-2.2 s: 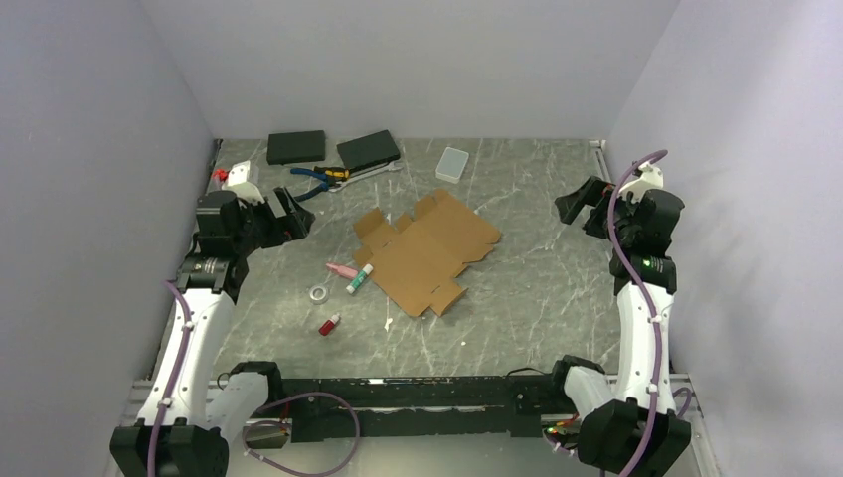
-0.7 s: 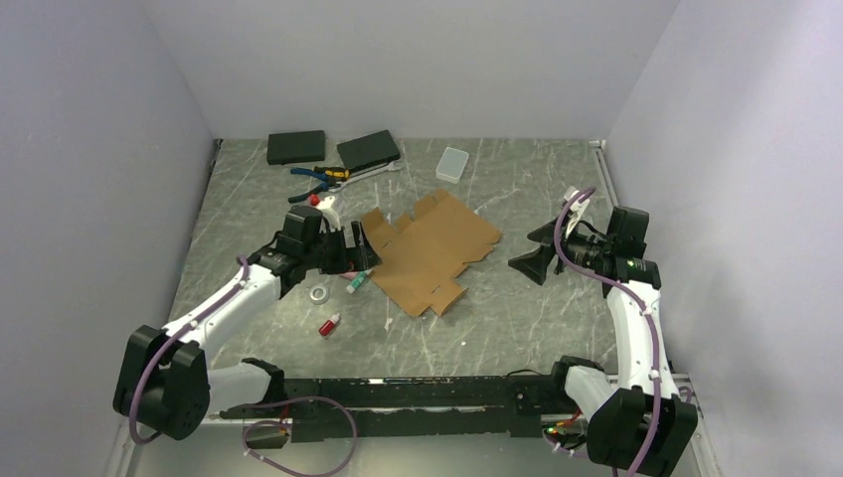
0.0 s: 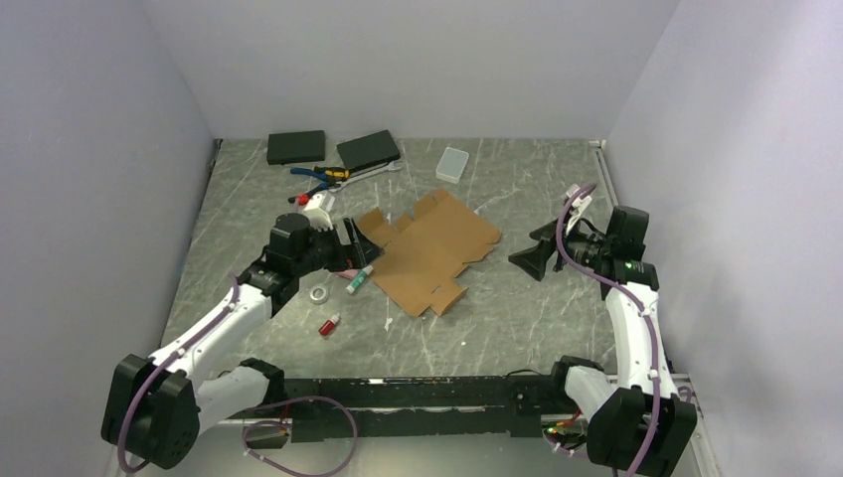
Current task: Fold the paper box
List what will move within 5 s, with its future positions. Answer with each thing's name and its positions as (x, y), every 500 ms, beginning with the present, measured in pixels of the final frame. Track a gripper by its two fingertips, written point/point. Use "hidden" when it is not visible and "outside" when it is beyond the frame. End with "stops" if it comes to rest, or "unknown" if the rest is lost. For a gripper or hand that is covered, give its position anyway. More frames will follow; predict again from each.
robot's left gripper: (356, 253)/(382, 250) (386, 248)/(408, 244) (436, 223)/(458, 220) (458, 221)/(479, 220) (471, 220)/(492, 225) stops
robot's right gripper: (510, 256)/(530, 234) (480, 217)/(499, 208) (454, 184)/(471, 172) (454, 188)/(469, 175) (454, 186)/(470, 173) (464, 156)/(482, 157) (460, 153)/(478, 159) (460, 153)/(477, 159) stops

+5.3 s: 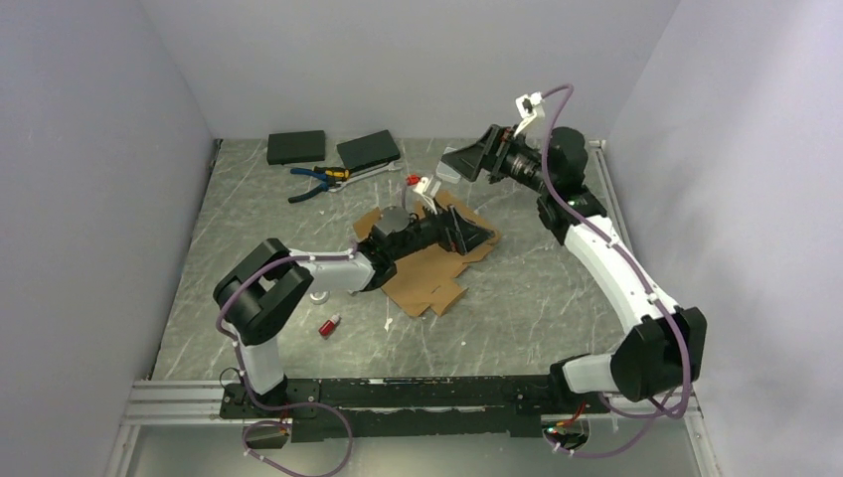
brown cardboard box blank: (427, 253) (427, 253) (427, 253) (427, 253) (429, 252) (442, 242) (457, 229) stops
robot's left gripper: (474, 223)/(493, 232) (406, 240)/(437, 246) (348, 258)/(381, 258) (342, 263)/(374, 259) (340, 266)/(370, 262) (343, 267)/(371, 263) (357, 258)/(384, 258) (361, 224)/(386, 224) (385, 209)/(400, 211) (398, 220)/(398, 220) (399, 229)/(399, 229)
robot's right gripper: (444, 155)/(465, 153) (499, 196)/(527, 179) (482, 247)/(499, 233) (489, 243)/(506, 257) (482, 247)/(486, 254) (500, 238)/(500, 238) (515, 226)/(515, 226) (520, 218)/(520, 218) stops

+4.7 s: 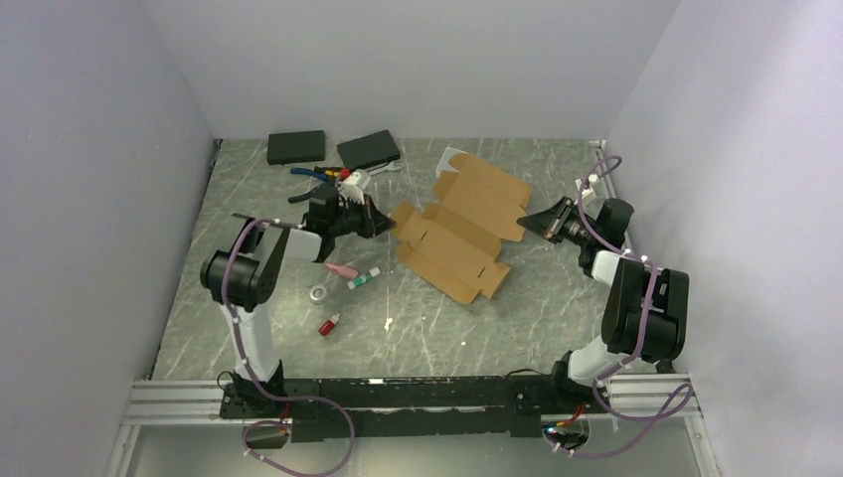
brown cardboard box blank: (462, 228) (465, 233) (469, 241) (466, 249) (460, 257) (460, 259) (459, 259) (458, 259) (459, 256) (459, 243) (452, 240)
robot's left gripper: (395, 223)/(395, 223) (395, 248)/(398, 249) (370, 221)/(392, 238) (397, 179)/(413, 209) (433, 188)/(437, 219) (447, 201)/(447, 223) (419, 213)/(422, 238) (424, 210)/(425, 226) (425, 220)/(425, 221) (418, 218)/(418, 218) (406, 231)/(406, 231)
robot's right gripper: (519, 220)/(519, 220) (519, 204)/(519, 204) (518, 218)/(518, 218) (510, 223)/(510, 222) (500, 228)/(500, 228) (499, 230)/(499, 230) (499, 230)/(499, 230) (499, 230)/(499, 230) (499, 230)/(499, 230) (502, 235)/(517, 210) (507, 234)/(529, 217)

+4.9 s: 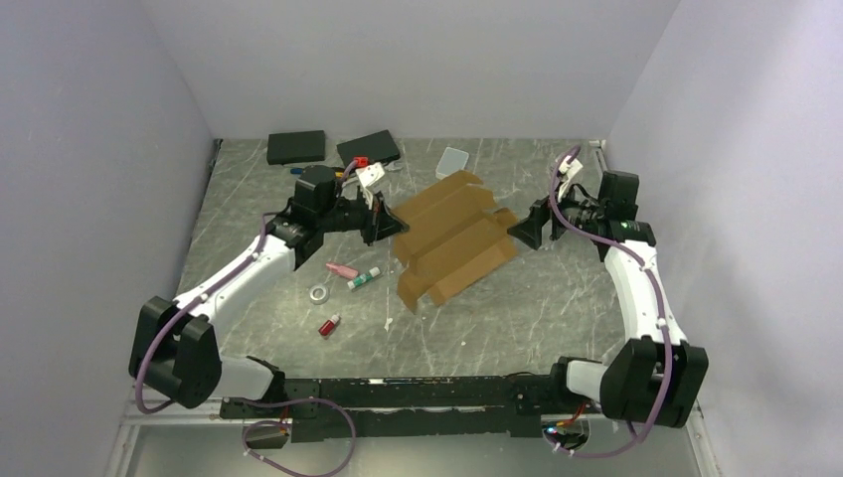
brown cardboard box blank: (453, 238) (449, 244) (447, 244) (455, 234) (453, 241) (448, 246) (445, 247) (443, 249) (443, 250) (442, 254) (441, 259)
robot's left gripper: (408, 227)/(408, 227) (404, 234)/(404, 234) (400, 235)/(400, 235) (413, 221)/(413, 221) (419, 232)/(419, 232) (419, 235)/(419, 235) (419, 239)/(419, 239) (418, 241)/(418, 241) (415, 241)/(415, 241) (396, 245)/(396, 245) (398, 246)/(398, 246)
robot's right gripper: (509, 229)/(530, 209) (498, 234)/(517, 220) (503, 222)/(503, 222) (511, 216)/(511, 216) (506, 228)/(506, 228) (501, 240)/(501, 240) (494, 244)/(495, 243) (490, 250)/(493, 248) (504, 229)/(516, 219) (475, 235)/(475, 235) (469, 232)/(469, 232)

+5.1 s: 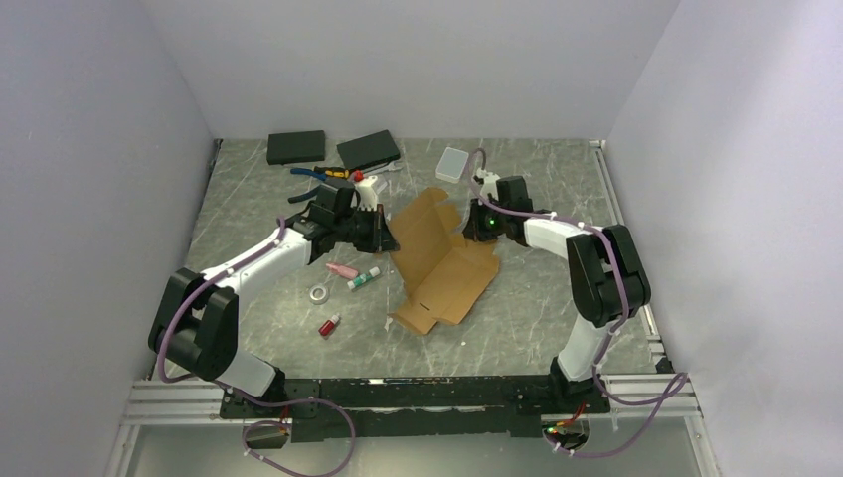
brown cardboard box blank: (441, 260) (442, 261) (444, 264) (445, 266) (445, 265) (442, 266) (444, 262) (448, 255) stops
robot's left gripper: (399, 247)/(399, 247) (399, 247)/(399, 247) (399, 250)/(399, 250) (397, 250)/(397, 250) (399, 249)/(399, 249) (400, 249)/(400, 249) (401, 247)/(401, 247) (408, 233)/(408, 233) (425, 233)/(425, 233) stops
robot's right gripper: (463, 234)/(463, 234) (452, 240)/(452, 240) (452, 241)/(452, 241) (513, 231)/(513, 231) (508, 271)/(508, 271) (487, 272)/(487, 272) (499, 260)/(505, 253) (487, 295)/(495, 267) (514, 246)/(540, 231) (513, 252)/(532, 235) (486, 310)/(486, 273)

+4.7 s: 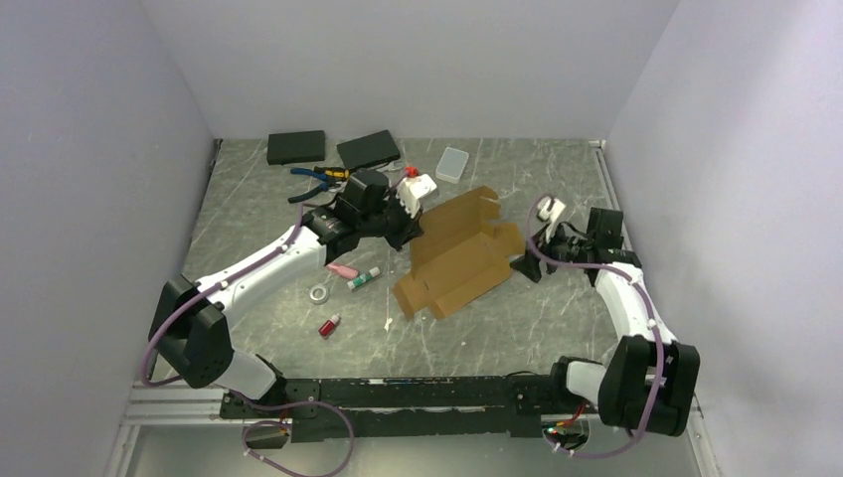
brown cardboard box blank: (458, 253) (450, 253) (445, 255) (442, 254) (440, 247) (445, 252) (452, 259) (455, 260) (459, 237) (458, 243) (456, 258)
robot's right gripper: (510, 264)/(525, 243) (482, 318)/(473, 284) (476, 301)/(466, 276) (470, 298)/(468, 292) (457, 281)/(456, 281) (465, 296)/(460, 282) (506, 255)/(523, 232) (509, 252)/(523, 246) (518, 228)/(518, 228) (516, 221)/(516, 221) (512, 240)/(512, 240)

